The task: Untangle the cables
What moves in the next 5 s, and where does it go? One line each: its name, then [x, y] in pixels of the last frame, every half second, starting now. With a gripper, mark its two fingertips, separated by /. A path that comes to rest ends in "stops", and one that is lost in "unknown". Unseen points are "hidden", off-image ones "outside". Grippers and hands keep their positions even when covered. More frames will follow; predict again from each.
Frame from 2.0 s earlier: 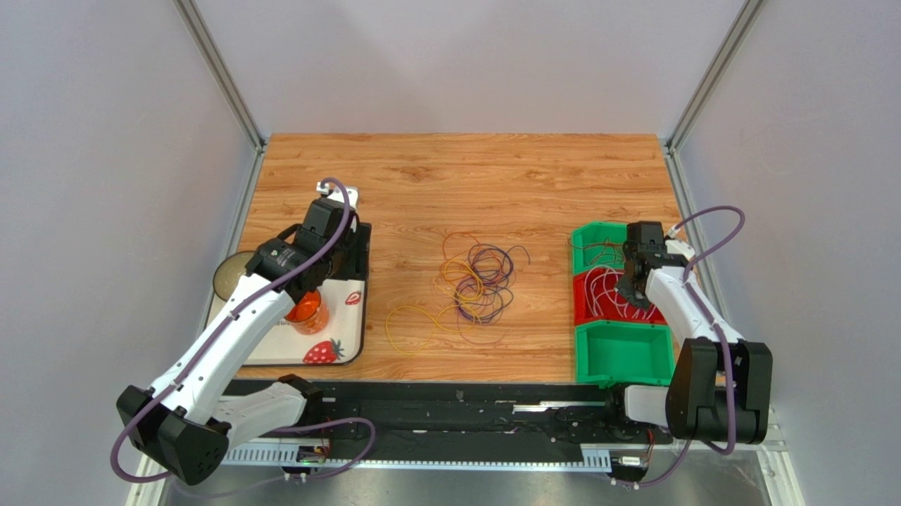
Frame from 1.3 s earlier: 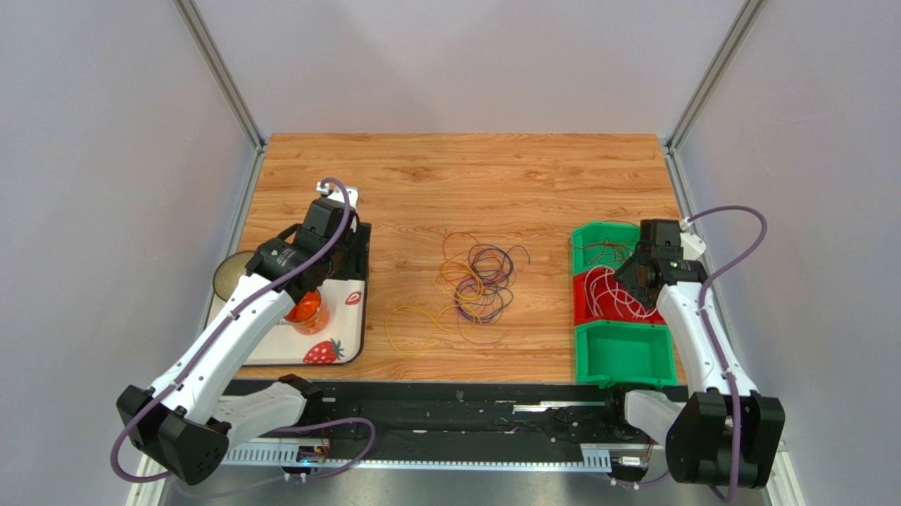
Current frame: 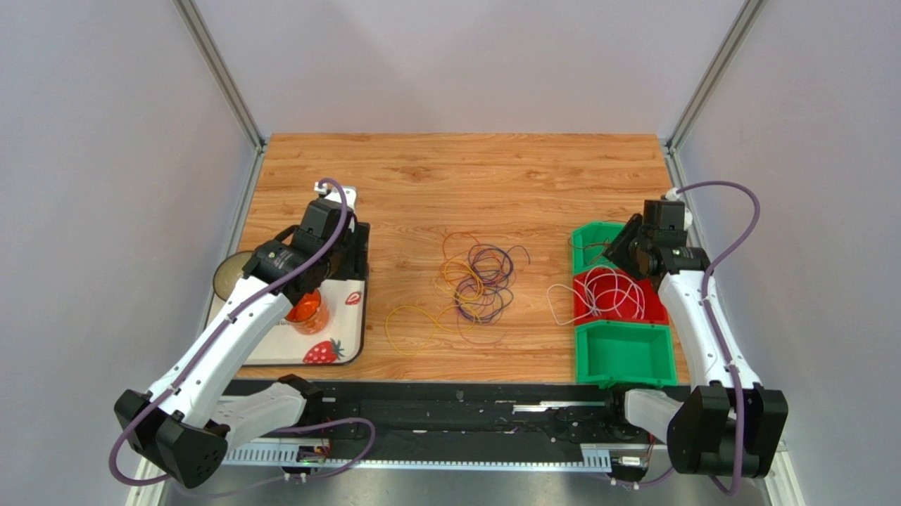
white cable: [601, 295] [601, 299] [601, 301] [602, 301] [604, 298] [608, 294] [620, 295] stops
robot's right gripper: [605, 254]/[617, 263] [585, 276]/[603, 286] [583, 295]/[600, 304] [584, 301]/[590, 304] [588, 301]/[588, 301] [603, 291]/[603, 291] [627, 292]/[627, 292] [635, 300]/[635, 300] [629, 308]/[629, 308] [623, 294]/[635, 301] [626, 277]/[646, 290]

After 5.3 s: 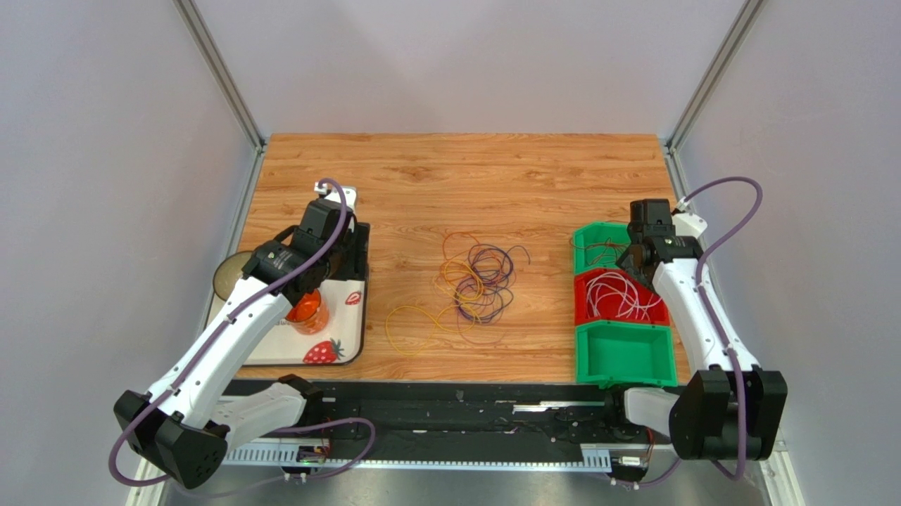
green and red three-compartment bin: [624, 304] [624, 304] [624, 302] [622, 302] [624, 295] [614, 283] [589, 274] [577, 263] [582, 257] [588, 262] [592, 262]
white cable: [622, 295] [622, 295] [624, 294] [621, 294] [621, 293] [612, 279] [588, 266] [576, 254] [581, 250] [587, 255] [590, 255]
dark red cable: [602, 253] [602, 253] [602, 252] [599, 252] [583, 249] [579, 236] [570, 223] [562, 211] [562, 208] [569, 214] [573, 215]
robot's right gripper: [634, 270]/[653, 285] [633, 265]/[650, 280] [632, 260]/[647, 274] [627, 261]/[639, 273] [613, 258]/[622, 268] [610, 244]/[615, 253] [594, 237]/[594, 247] [583, 235]/[583, 245] [587, 218]/[589, 228] [592, 228]/[593, 238] [597, 220]/[598, 237]

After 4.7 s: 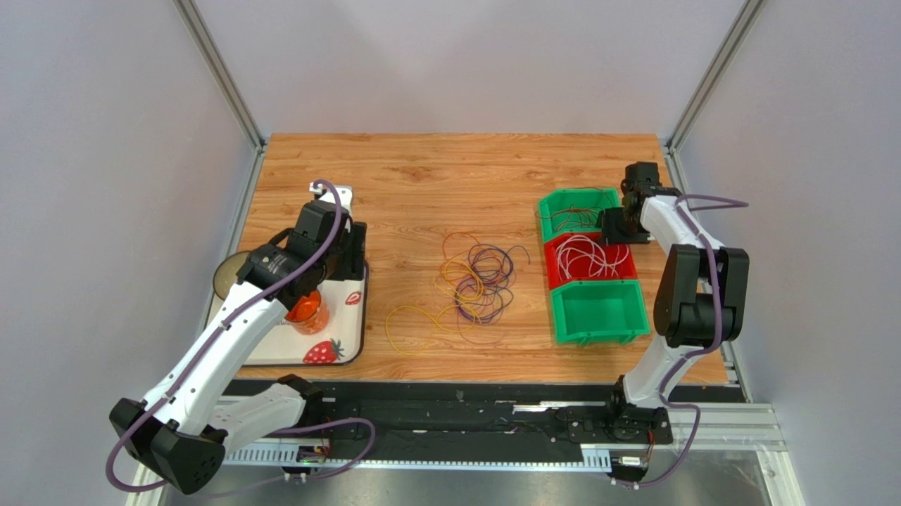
orange cable: [466, 256] [466, 256] [466, 256] [466, 256] [466, 256] [466, 256] [467, 255] [468, 235] [464, 184] [453, 190] [444, 201]
robot's left gripper: [329, 260]/[359, 262] [329, 260]/[359, 262] [327, 260]/[358, 262] [368, 267]/[396, 270] [424, 260]/[448, 263] [450, 247]/[471, 252] [462, 253]/[462, 253] [466, 217]/[466, 217] [452, 153]/[452, 153] [439, 165]/[439, 165] [430, 169]/[430, 169]
robot's right gripper: [598, 230]/[599, 240] [598, 212]/[600, 230] [598, 196]/[601, 214] [551, 186]/[563, 201] [542, 236]/[557, 246] [545, 248]/[560, 257] [544, 251]/[559, 259] [544, 249]/[560, 257] [528, 223]/[543, 228] [492, 203]/[505, 203] [450, 222]/[465, 220]

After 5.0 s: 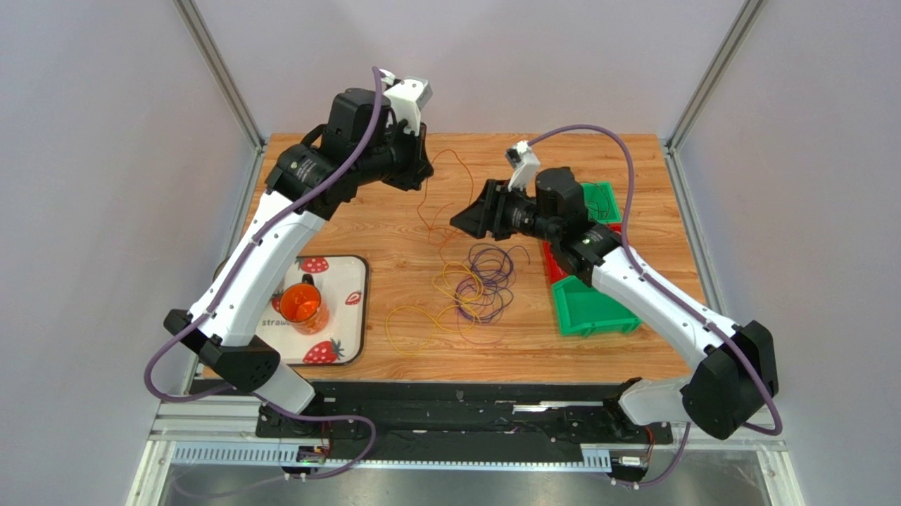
orange cable: [445, 201] [425, 194] [433, 186] [441, 180] [442, 179] [445, 180] [450, 182] [456, 183] [464, 179] [493, 163] [561, 152]
robot's left gripper: [431, 169]/[431, 169] [408, 162]/[408, 162] [412, 150]/[412, 150] [423, 144]/[423, 144] [425, 143]/[425, 143] [427, 143]/[427, 143] [432, 145]/[432, 145] [437, 149]/[437, 149] [439, 145]/[439, 145] [434, 170]/[443, 162] [408, 228]/[423, 221]
robot's right gripper: [452, 220]/[466, 219] [477, 252]/[492, 248] [461, 246]/[477, 238] [440, 244]/[455, 233] [429, 237]/[446, 225] [428, 232]/[446, 218] [428, 232]/[441, 224] [425, 226]/[439, 218] [438, 218]/[438, 218] [483, 180]/[483, 180] [530, 132]/[530, 132]

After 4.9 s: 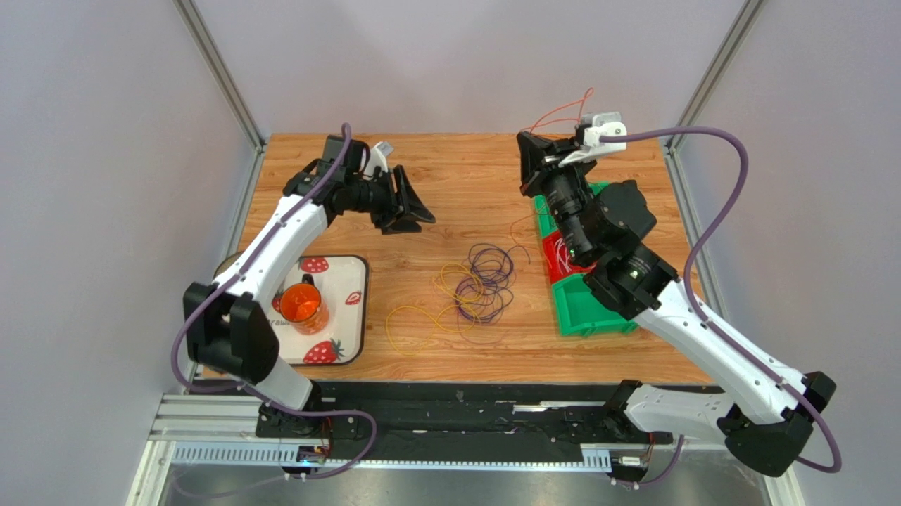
orange cable: [555, 152] [580, 155] [619, 144] [606, 162] [580, 193] [568, 207] stops
robot's left gripper: [420, 227]/[434, 218] [363, 277]/[381, 276] [345, 282]/[364, 282] [342, 280]/[361, 280] [341, 280]/[360, 280] [341, 280]/[359, 280] [341, 280]/[359, 280] [340, 279]/[357, 279] [338, 279]/[355, 278] [338, 279]/[355, 279] [342, 275]/[362, 274]
robot's right gripper: [523, 134]/[523, 134] [561, 121]/[561, 121] [583, 124]/[583, 124] [577, 148]/[577, 148] [560, 177]/[560, 177] [557, 192]/[557, 192] [559, 196]/[559, 196] [552, 200]/[557, 209] [561, 197]/[568, 209] [564, 192]/[572, 204] [521, 230]/[535, 238]

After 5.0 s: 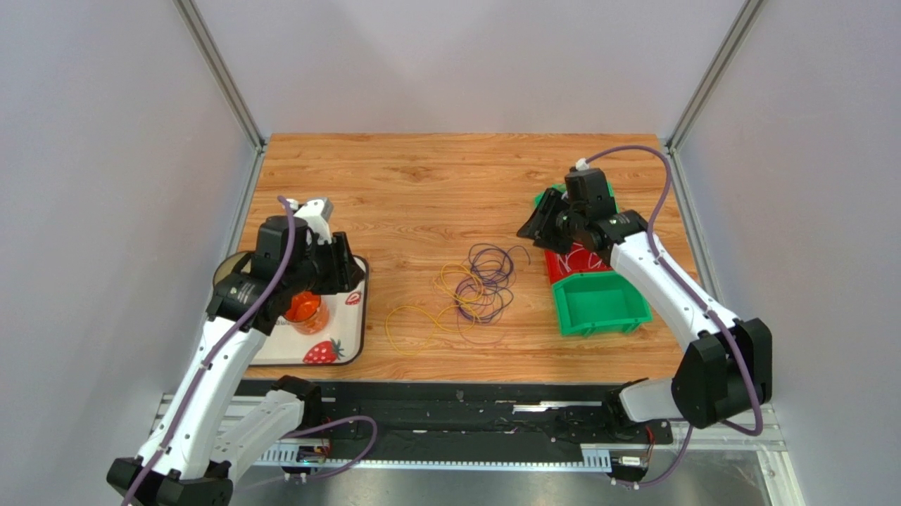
yellow cable: [438, 305] [438, 305] [438, 305] [438, 305] [438, 305] [438, 305] [441, 299] [446, 243] [445, 196] [451, 258] [459, 273]
robot's left gripper: [345, 275]/[364, 274] [391, 279]/[412, 280] [415, 276]/[435, 276] [424, 278]/[442, 277] [429, 276]/[444, 275] [432, 278]/[440, 278] [437, 270]/[437, 270] [439, 201]/[439, 201] [413, 122]/[413, 122] [449, 215]/[449, 215] [461, 227]/[461, 227]
robot's right gripper: [520, 233]/[535, 242] [521, 249]/[548, 259] [521, 265]/[544, 272] [521, 266]/[545, 272] [521, 266]/[544, 272] [521, 266]/[544, 272] [522, 267]/[544, 272] [522, 265]/[544, 270] [519, 237]/[541, 238] [518, 212]/[539, 201] [488, 223]/[498, 211]

